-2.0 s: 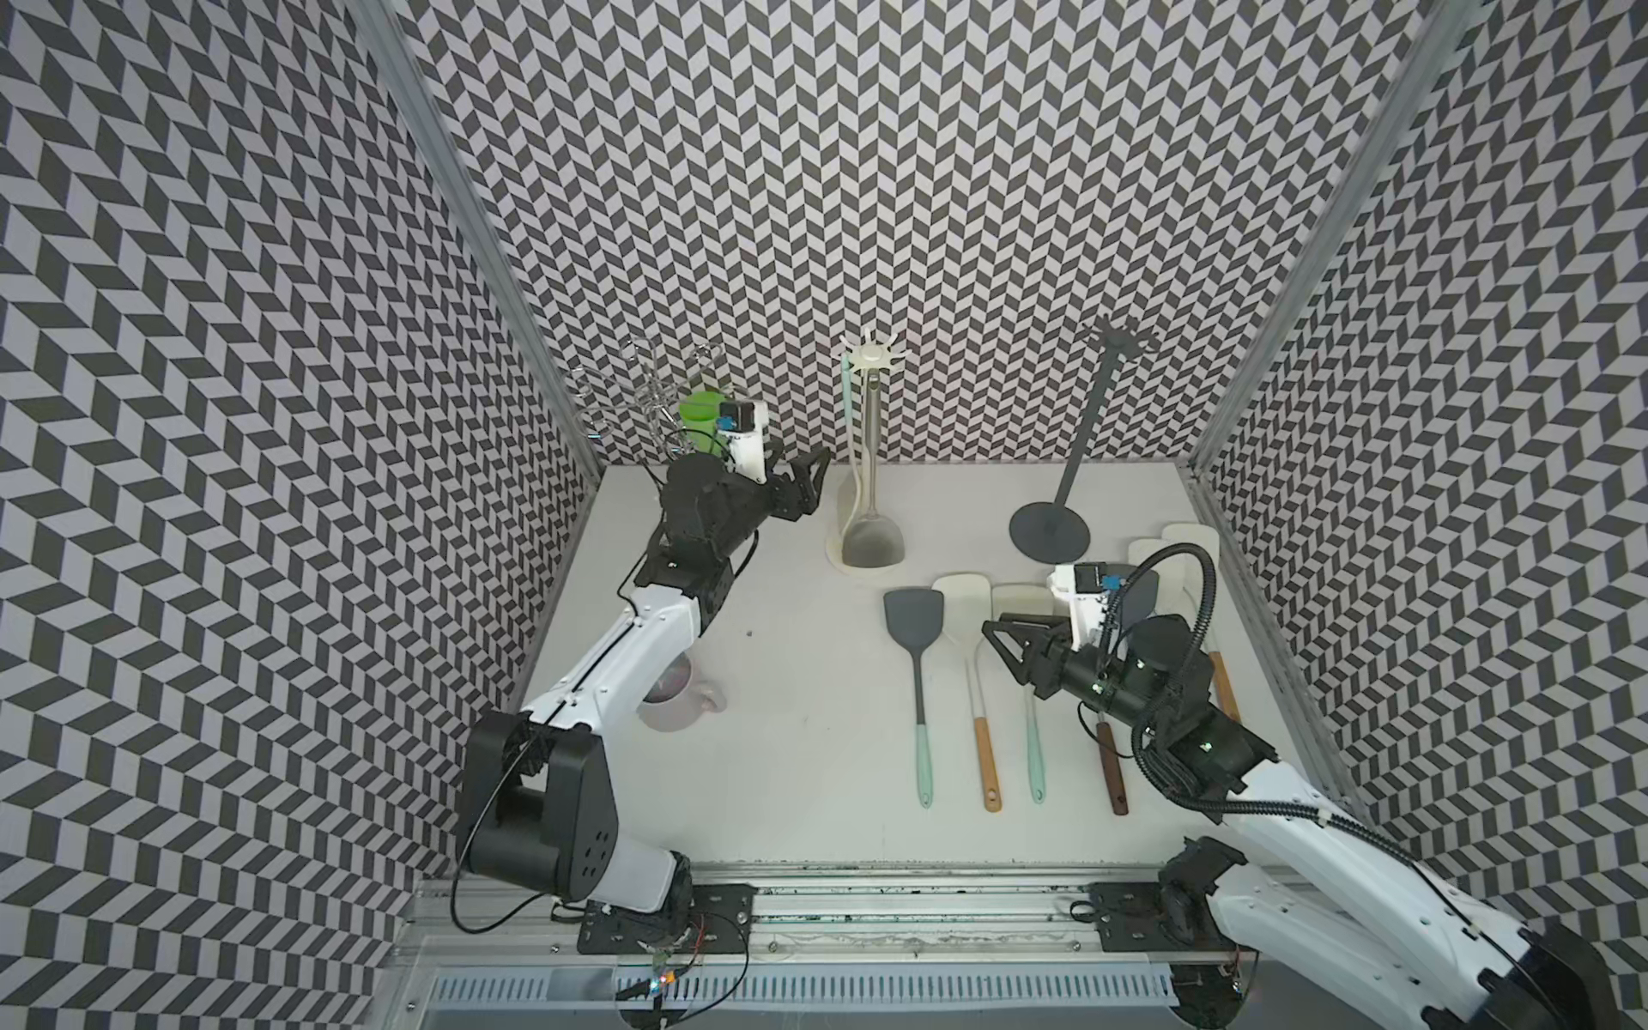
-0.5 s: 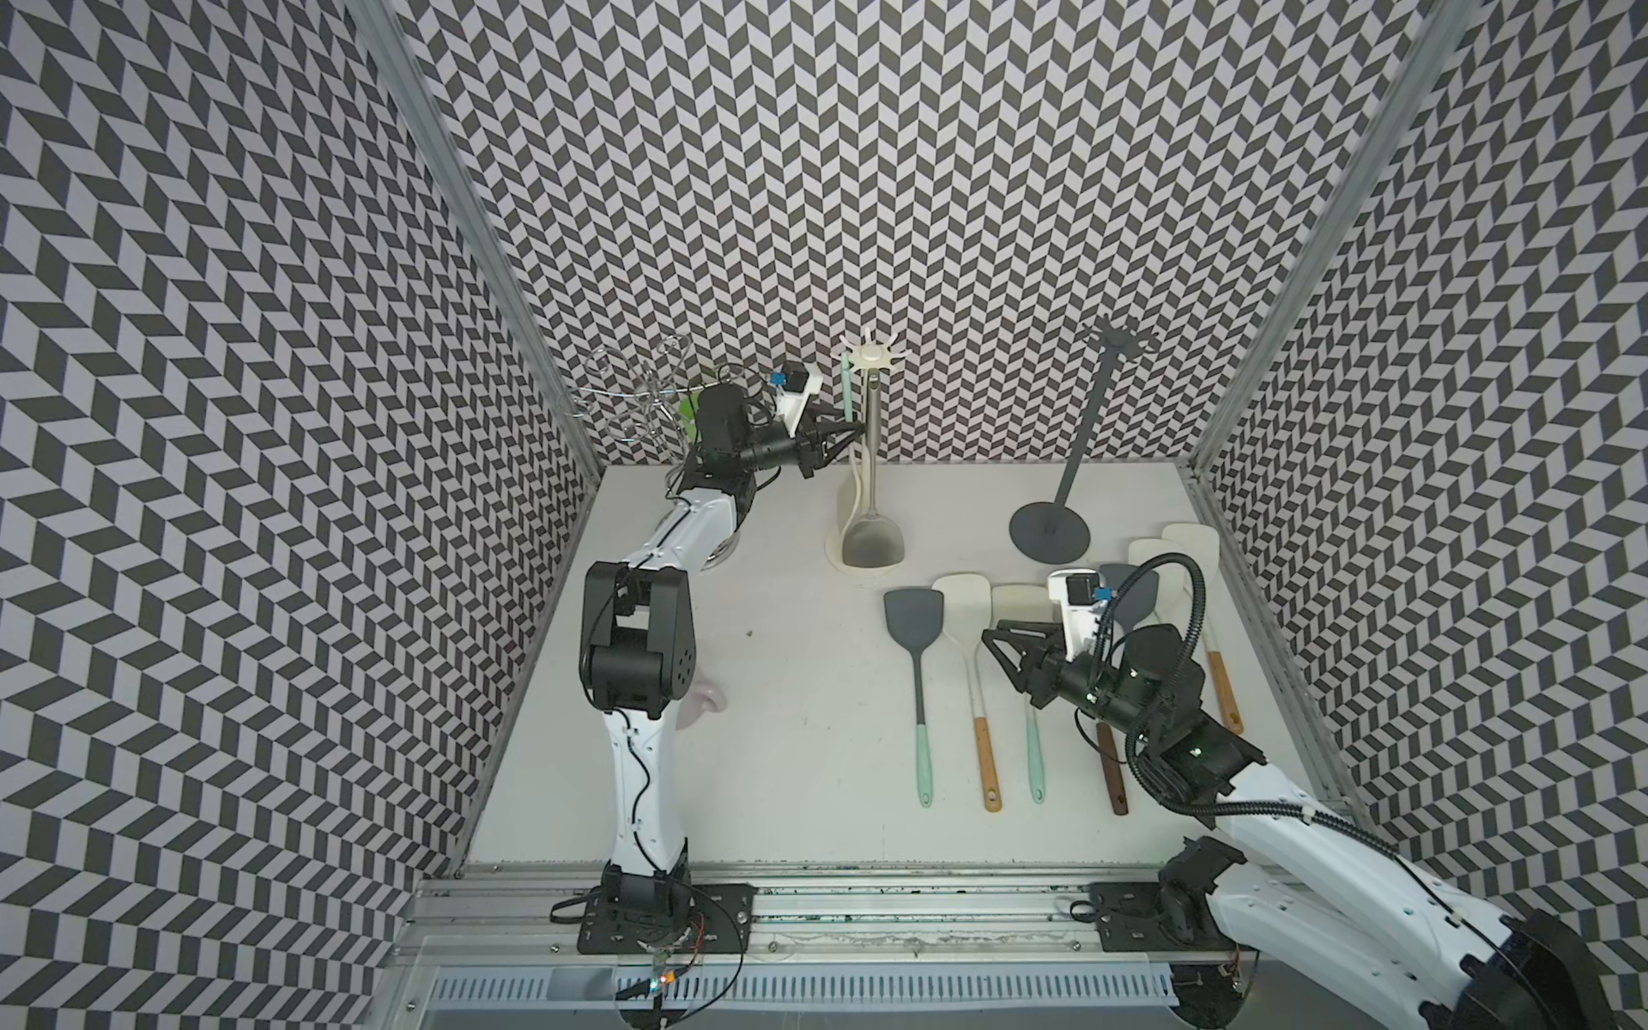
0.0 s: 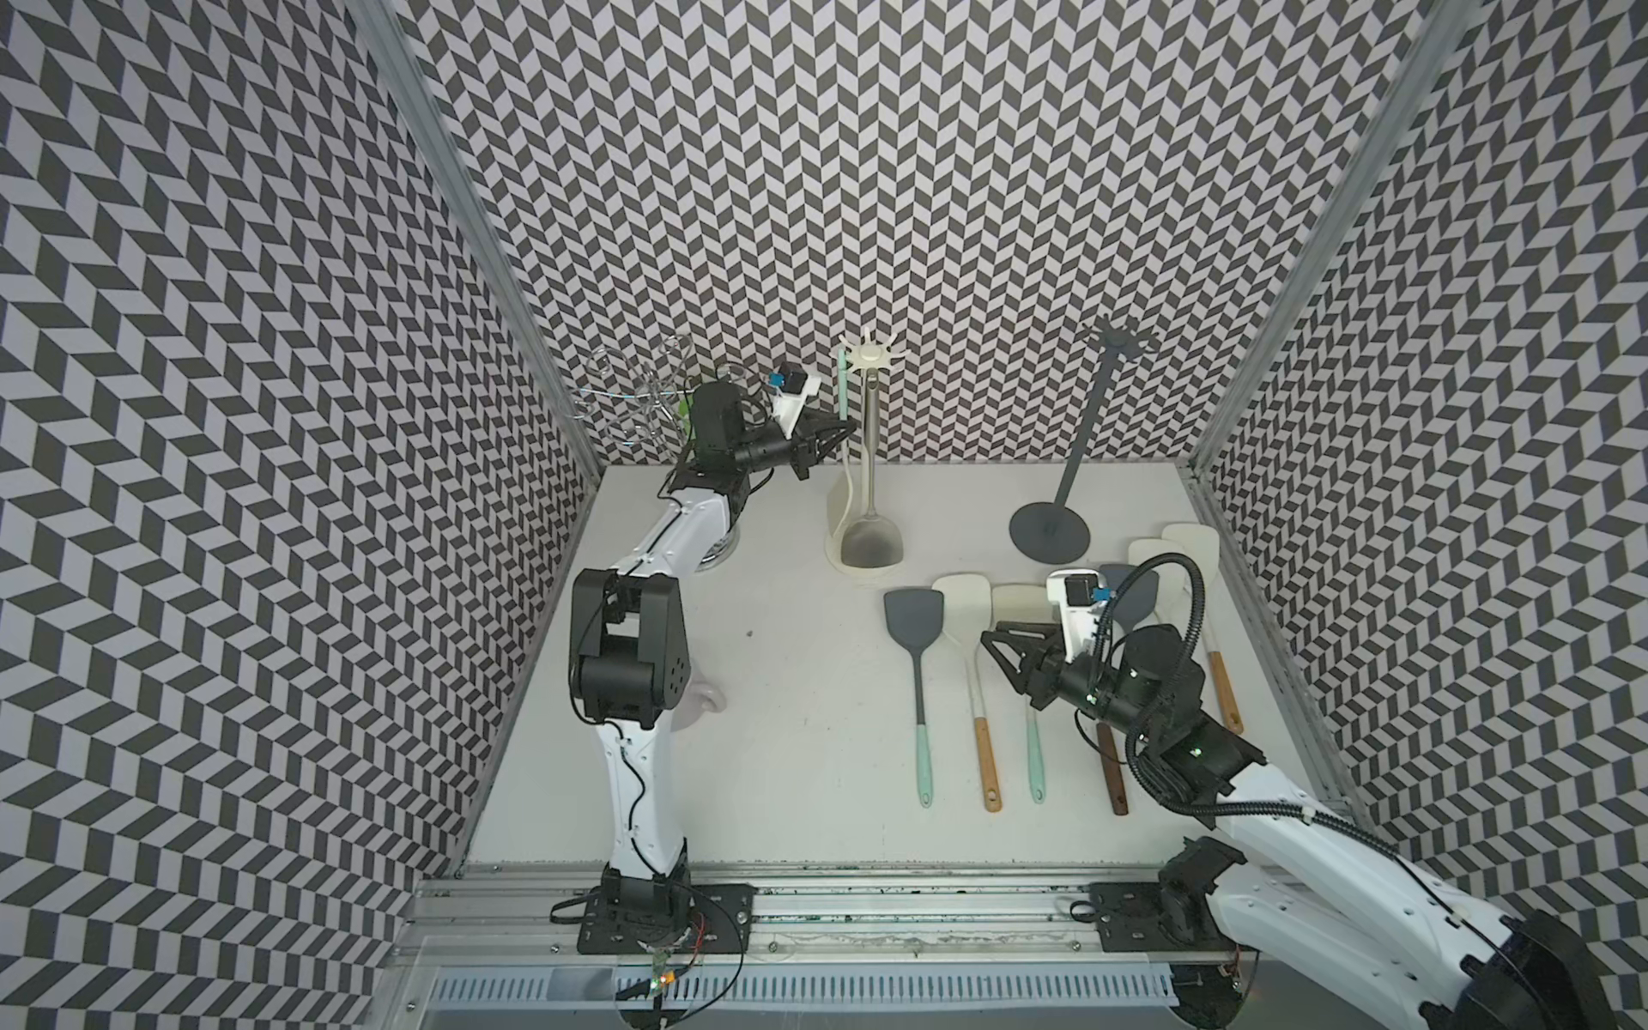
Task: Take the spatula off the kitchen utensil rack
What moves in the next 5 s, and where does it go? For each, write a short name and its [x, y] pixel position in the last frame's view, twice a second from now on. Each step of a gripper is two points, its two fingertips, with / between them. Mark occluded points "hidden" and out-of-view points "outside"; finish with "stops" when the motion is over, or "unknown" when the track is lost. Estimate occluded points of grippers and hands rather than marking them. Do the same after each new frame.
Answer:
cream spatula with mint handle: [839, 461] [827, 461] [816, 466] [803, 471] [809, 482] [816, 482] [793, 469] [819, 512] [889, 593] [925, 618] [928, 617]
steel spatula: [870, 484] [870, 484] [863, 484] [852, 484] [845, 484] [821, 484] stops
cream utensil rack: [868, 463] [865, 463] [857, 463] [850, 463] [837, 461] [819, 461] stops
robot's left gripper: [853, 420]/[857, 425] [840, 425]/[845, 430] [826, 428]/[831, 432] [816, 430]/[822, 434] [813, 440]/[818, 442] [809, 438]/[814, 437] [781, 423]/[787, 421] [813, 468]/[821, 469] [917, 570]/[925, 577] [950, 591]/[956, 599] [947, 588]/[954, 596]
robot's right gripper: [983, 634]/[996, 626] [985, 633]/[998, 625] [987, 633]/[1000, 625] [987, 636]/[1000, 629] [983, 639]/[995, 633] [979, 644]/[991, 638] [982, 654]/[994, 648] [982, 646]/[994, 639] [994, 591]/[1007, 580] [982, 565]/[993, 555] [977, 560]/[992, 552]

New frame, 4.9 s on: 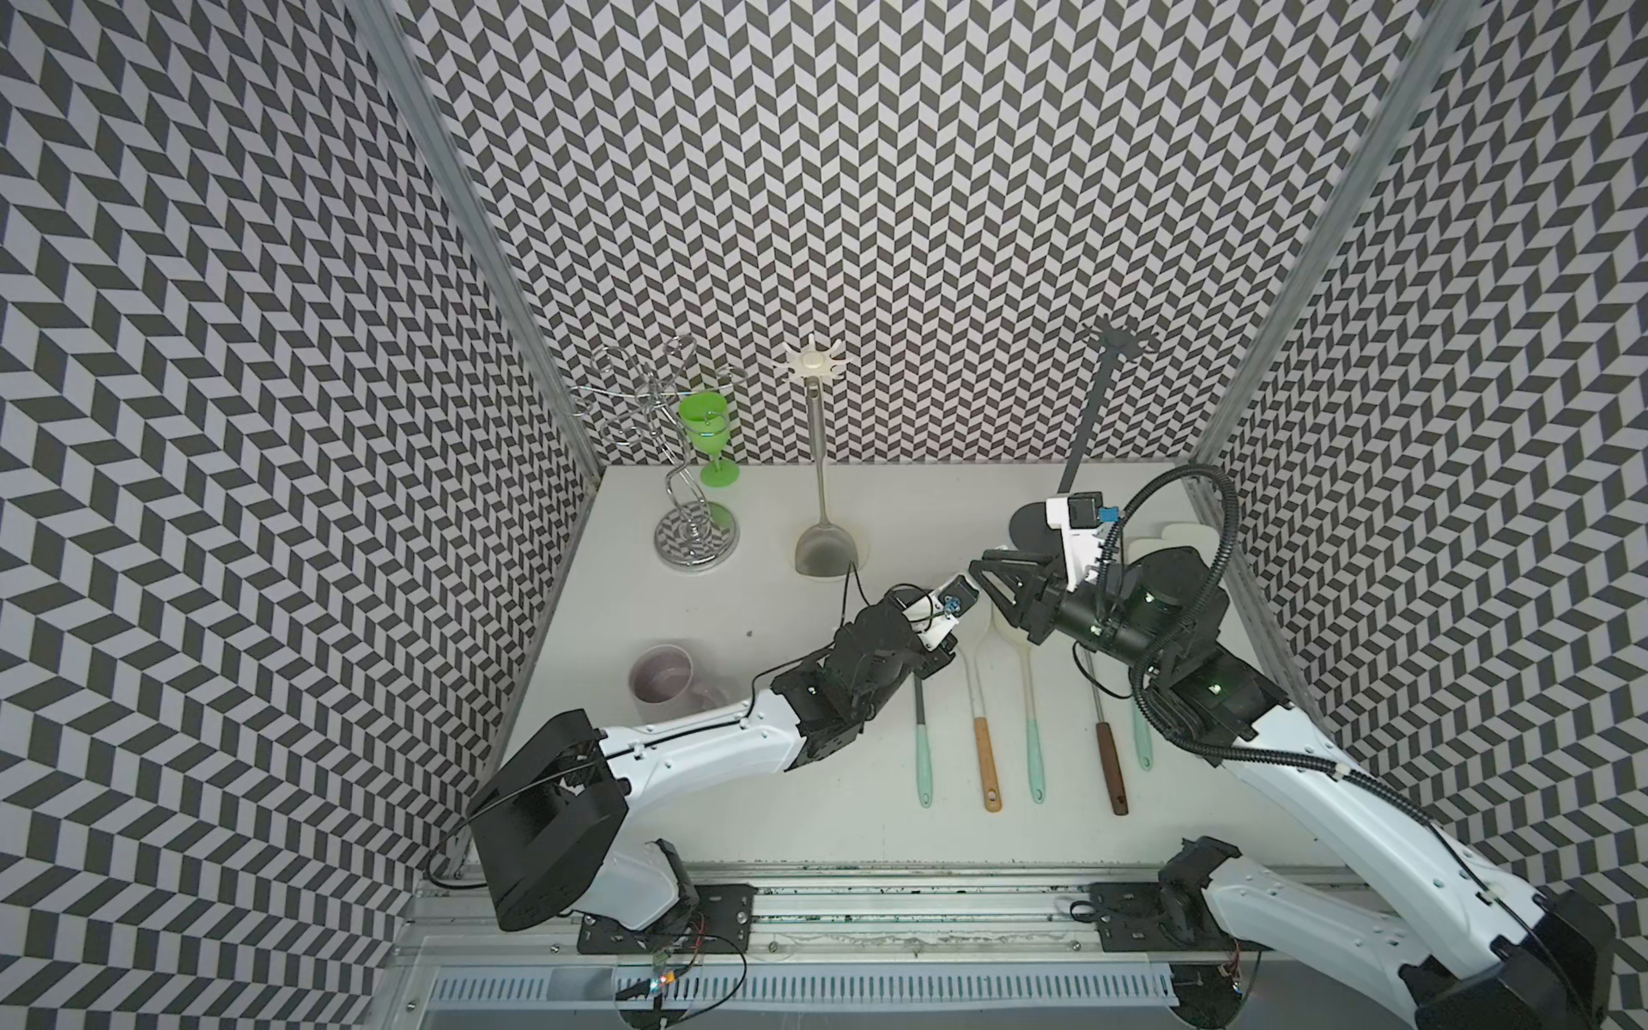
cream spatula with mint handle: [927, 618] [932, 613] [932, 613] [950, 600] [981, 564] [971, 569] [964, 568] [958, 566] [921, 563] [859, 592] [837, 627]
robot's left gripper: [947, 589]/[954, 596] [950, 589]/[957, 596] [953, 588]/[960, 596] [914, 521]/[983, 563] [950, 555]/[980, 542] [975, 584]/[975, 540] [962, 571]/[957, 540] [960, 557]/[959, 549] [947, 551]/[946, 544] [846, 576]/[847, 570] [823, 611]/[828, 609]
robot's right gripper: [973, 561]/[985, 553] [996, 560]/[1026, 547] [974, 557]/[980, 555] [1004, 550]/[1008, 549] [1052, 555]/[1057, 552] [1030, 586]/[1036, 582] [1028, 591]/[1034, 587] [1018, 598]/[1024, 595] [1003, 614]/[1036, 593] [974, 632]/[1036, 596] [942, 612]/[1004, 591]

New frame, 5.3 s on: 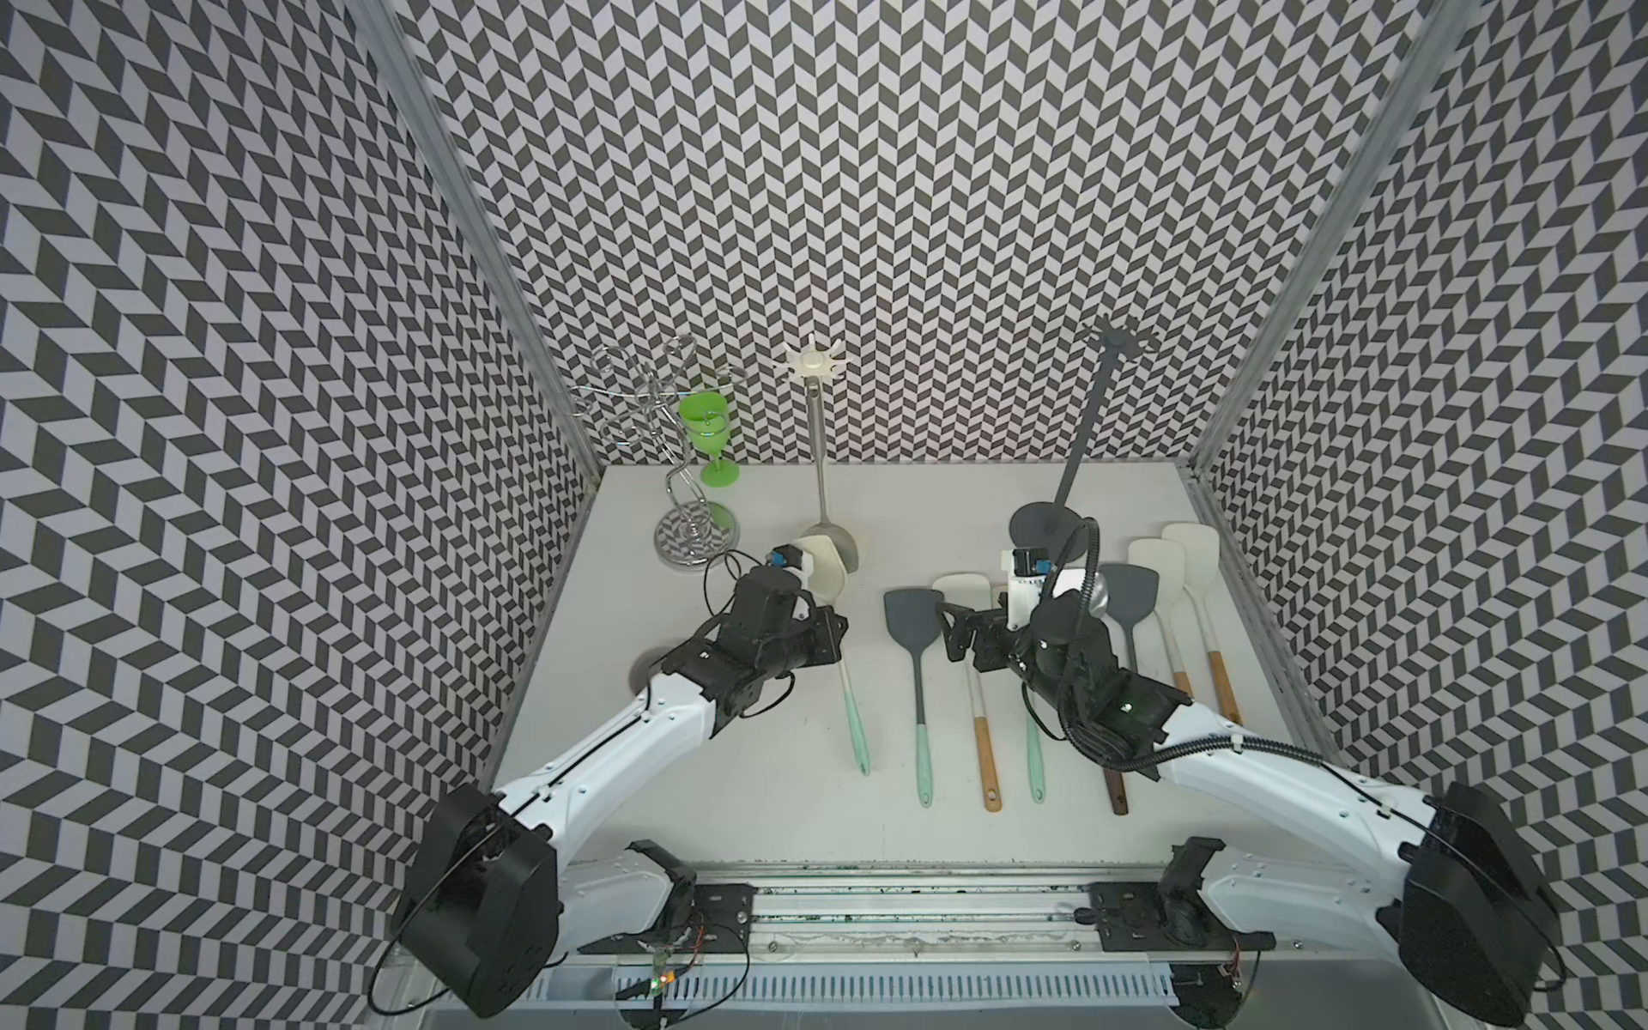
cream spatula with mint handle: [839, 644] [857, 675] [864, 696] stops
robot's left gripper: [840, 625]/[847, 624] [859, 652]/[866, 652] [871, 676]/[878, 677] [868, 682]/[875, 683] [865, 685]/[872, 685] [860, 686]/[871, 686] [859, 685]/[867, 685] [858, 680]/[866, 681] [849, 670]/[874, 670] [796, 621]/[854, 619] [750, 632]/[812, 624]
robot's right gripper: [938, 605]/[996, 597] [959, 619]/[1017, 619] [971, 616]/[1030, 618] [980, 613]/[1039, 617] [985, 613]/[1043, 618] [986, 615]/[1044, 619] [987, 616]/[1044, 620] [987, 616]/[1044, 620] [978, 631]/[1034, 629] [970, 646]/[1022, 628] [982, 634]/[1032, 611]

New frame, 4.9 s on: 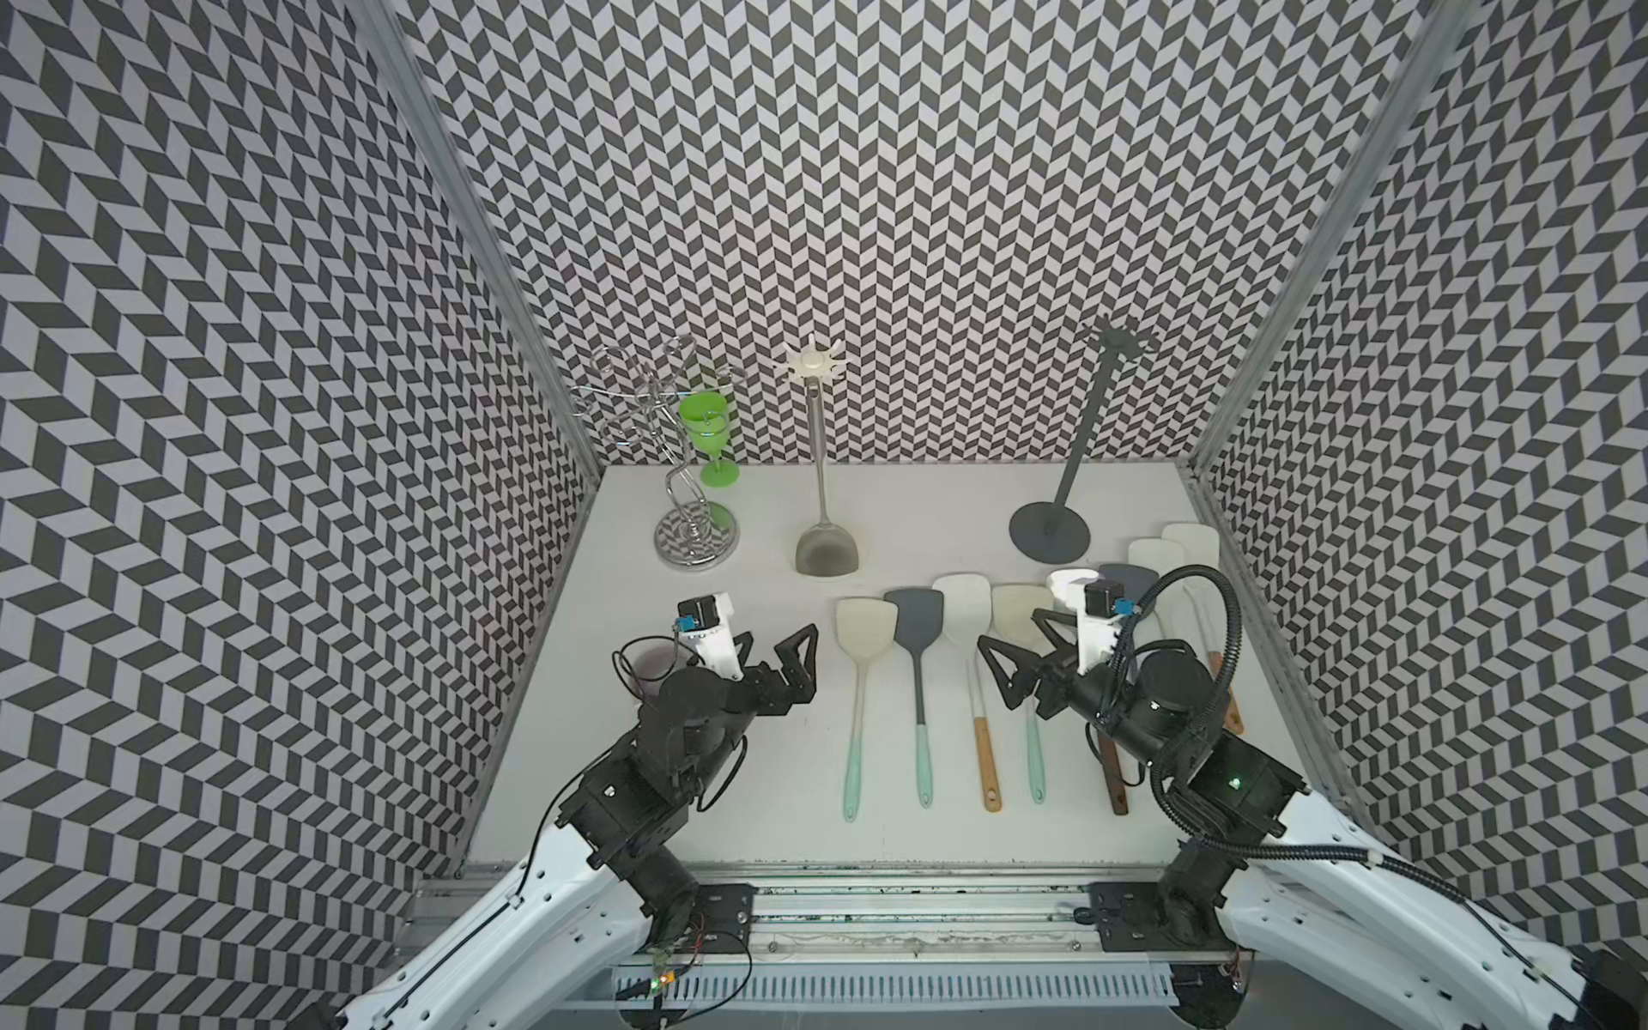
steel spatula: [821, 484] [821, 484] [821, 484] [821, 484] [821, 484] [821, 484] [818, 490] [810, 496] [796, 508] [808, 530] [855, 554]
robot's left gripper: [752, 635]/[814, 629] [750, 611]/[812, 597] [753, 518]/[812, 504] [781, 452]/[836, 456] [803, 423]/[833, 429] [806, 417]/[836, 423] [818, 416]/[833, 419] [802, 420]/[818, 423] [787, 424]/[804, 428] [805, 440]/[821, 447] [906, 490]/[917, 504]
robot's right gripper: [983, 636]/[1035, 612] [957, 639]/[1005, 618] [943, 630]/[989, 612] [947, 623]/[997, 609] [950, 628]/[992, 616] [949, 629]/[992, 617] [950, 637]/[991, 625] [949, 638]/[990, 626] [948, 638]/[988, 626] [942, 624]/[978, 610] [979, 533]/[1003, 519]

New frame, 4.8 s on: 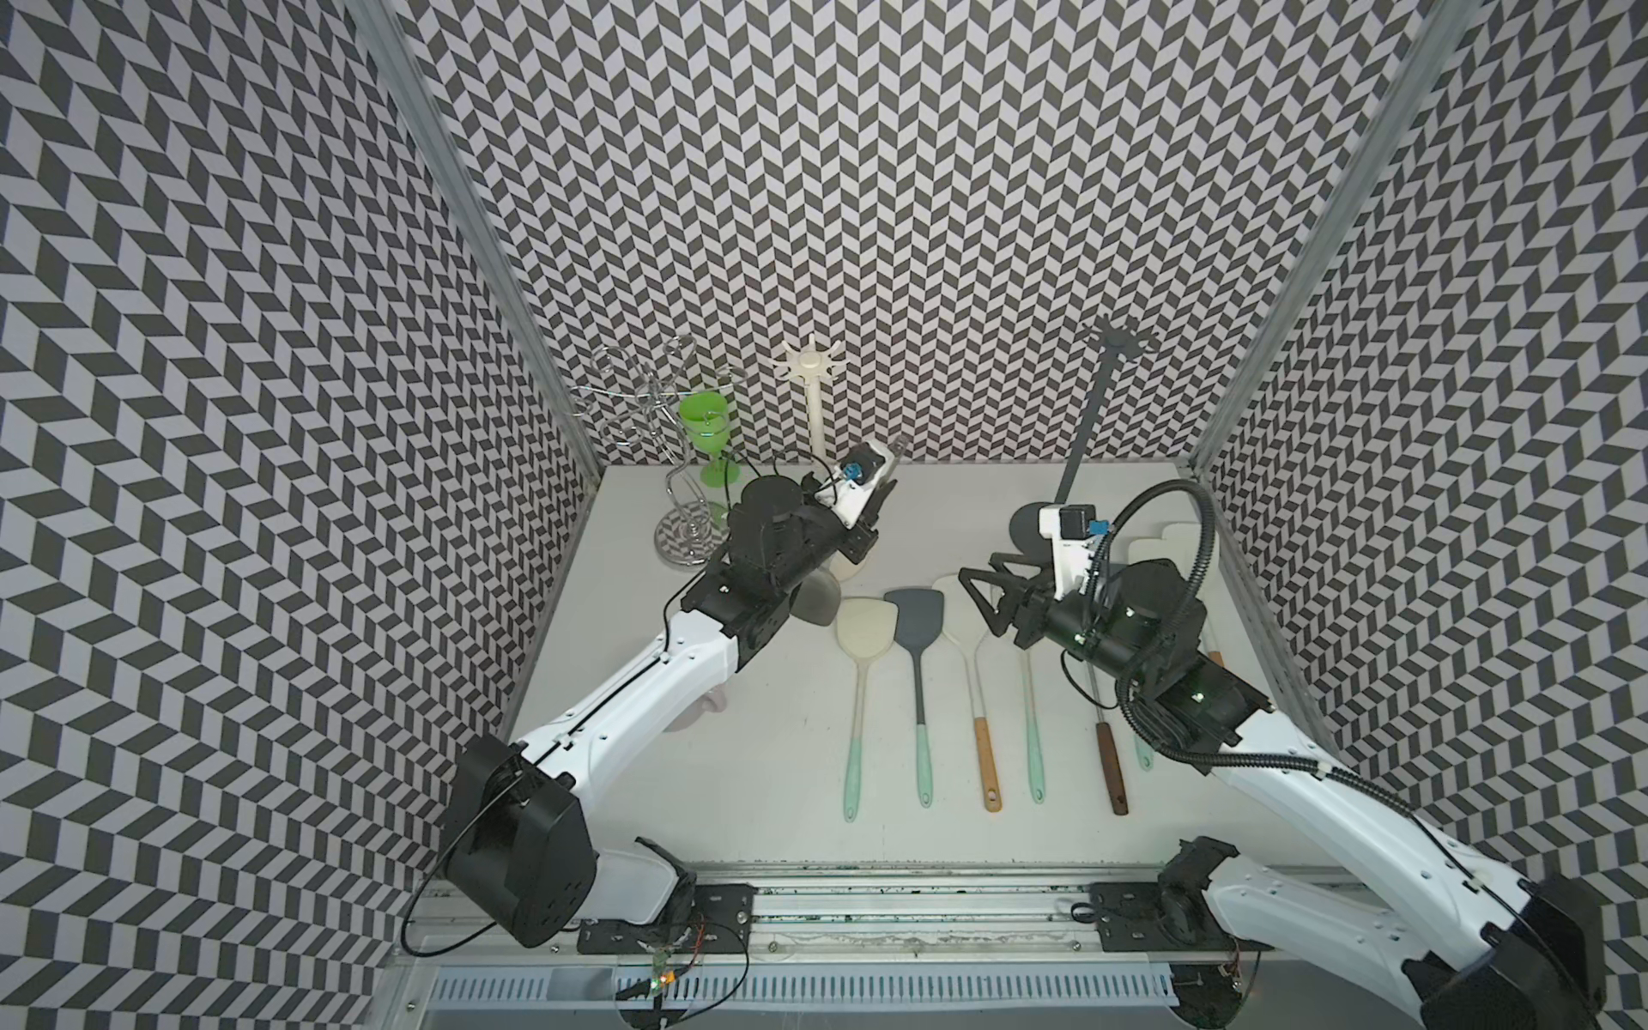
steel spatula: [842, 546] [875, 566] [877, 569] [862, 583] [861, 601] [860, 597] [853, 580] [843, 591] [830, 566] [809, 556] [781, 549]
robot's left gripper: [877, 469]/[891, 481] [925, 500]/[936, 514] [933, 509]/[943, 525] [921, 508]/[931, 522] [869, 458]/[931, 500] [773, 479]/[808, 451] [813, 610]/[804, 546] [843, 614]/[829, 549] [823, 582]/[819, 565] [808, 545]/[806, 538] [764, 555]/[764, 549]
robot's right gripper: [963, 569]/[991, 556] [964, 509]/[982, 492] [922, 502]/[931, 495] [919, 493]/[926, 490] [922, 474]/[927, 472] [939, 464]/[945, 463] [937, 467]/[942, 467] [918, 478]/[924, 477] [923, 492]/[928, 491] [931, 530]/[937, 527] [943, 562]/[975, 543]

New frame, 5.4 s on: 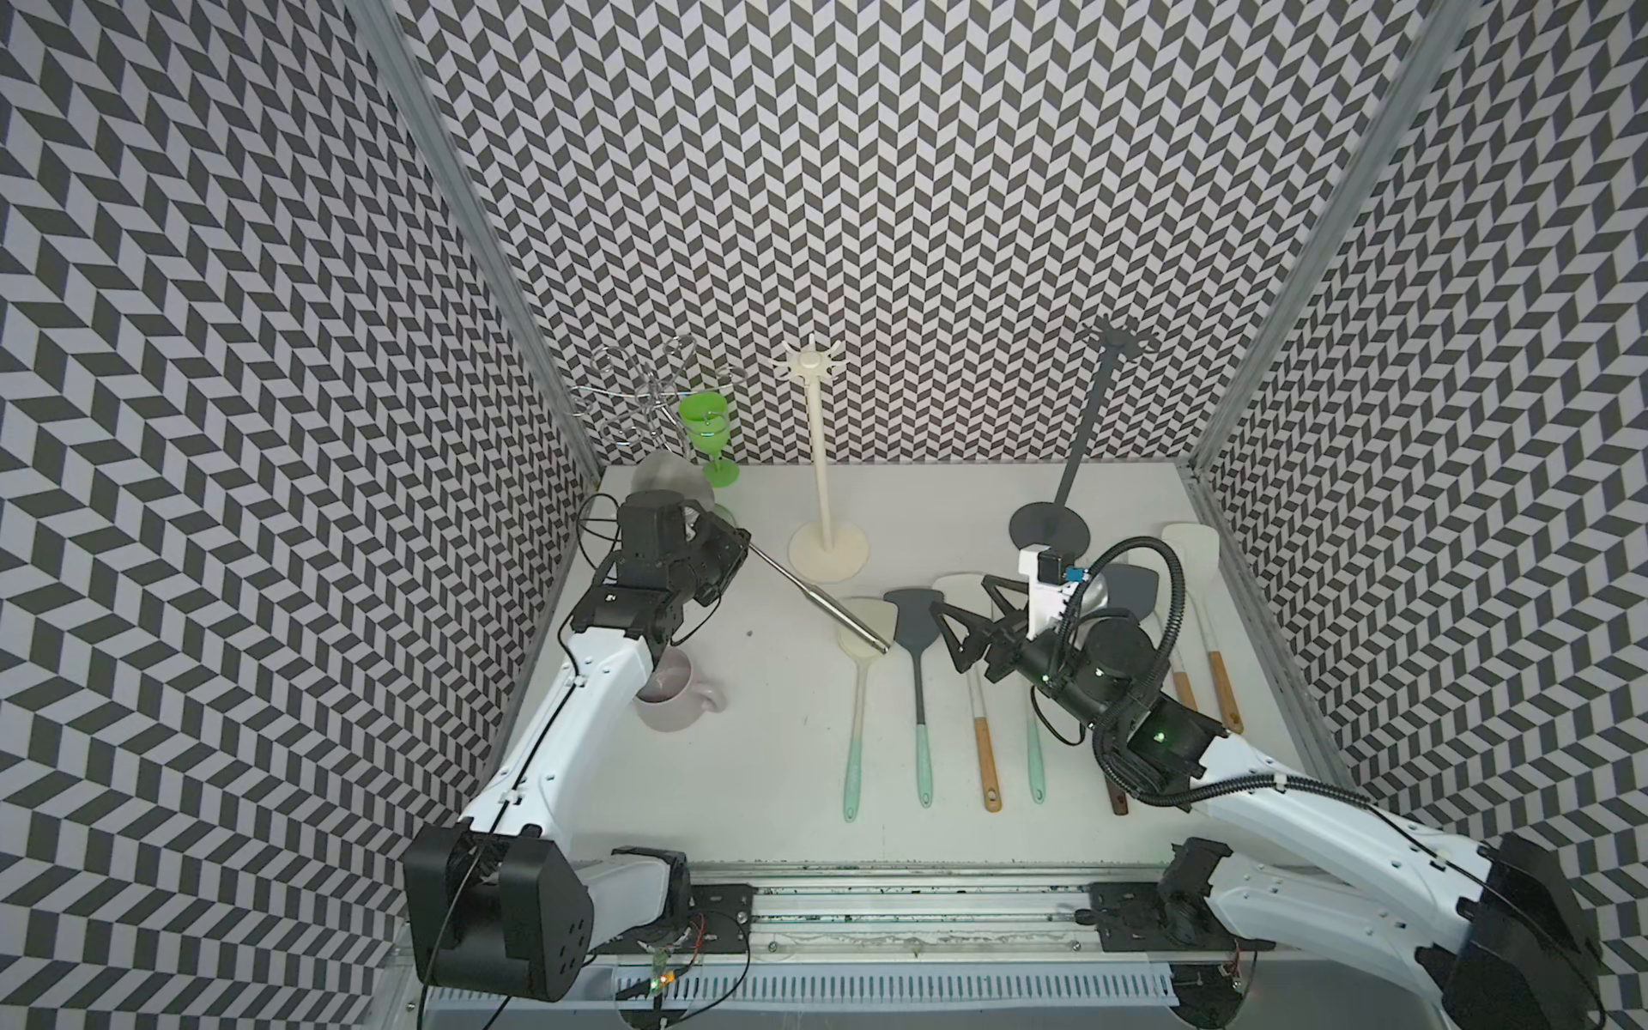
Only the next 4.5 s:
steel spatula: [752, 546] [765, 603] [791, 631] [794, 662] [796, 683] stops
robot's left gripper: [746, 539]/[749, 534] [756, 582]/[762, 579] [789, 609]/[795, 609] [799, 637]/[805, 637] [801, 658]/[806, 658] [799, 664]/[805, 664] [794, 663]/[810, 664] [787, 617]/[824, 614] [770, 579]/[836, 575] [724, 610]/[785, 613]
robot's right gripper: [933, 603]/[982, 580] [929, 645]/[974, 623] [956, 642]/[1002, 623] [962, 645]/[1009, 628] [964, 643]/[1012, 627] [966, 642]/[1013, 625] [970, 642]/[1017, 625] [967, 646]/[1015, 623] [1019, 625]/[1071, 592] [1060, 639]/[1117, 602]

